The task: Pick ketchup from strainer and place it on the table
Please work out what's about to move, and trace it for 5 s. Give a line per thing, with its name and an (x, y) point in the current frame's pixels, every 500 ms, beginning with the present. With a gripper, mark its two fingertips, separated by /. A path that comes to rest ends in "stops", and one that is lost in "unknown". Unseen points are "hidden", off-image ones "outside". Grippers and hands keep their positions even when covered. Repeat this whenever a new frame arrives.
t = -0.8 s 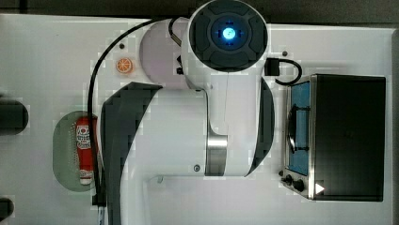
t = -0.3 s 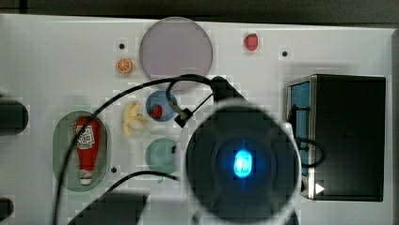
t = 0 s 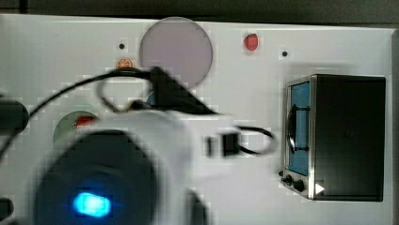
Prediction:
red ketchup bottle: (87, 148) (87, 148) (87, 148) (87, 148) (87, 148) (86, 147) (85, 146) (84, 146) (71, 142) (85, 132) (124, 124)
gripper: (189, 147)/(151, 116) (102, 134)/(63, 121) (56, 162)/(19, 161) (66, 150)/(32, 152) (90, 150)/(61, 151) (94, 150)/(66, 149) (93, 146)/(75, 146) (92, 148)/(74, 147) (69, 148)/(47, 144) (87, 140)/(64, 138) (153, 109)/(130, 107)

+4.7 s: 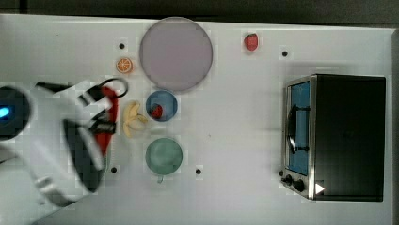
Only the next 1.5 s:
red ketchup bottle: (102, 124) (141, 124) (179, 124) (218, 124)
gripper: (109, 127)/(85, 124) (196, 100)/(171, 97) (246, 117)/(225, 111) (228, 134)/(209, 129)

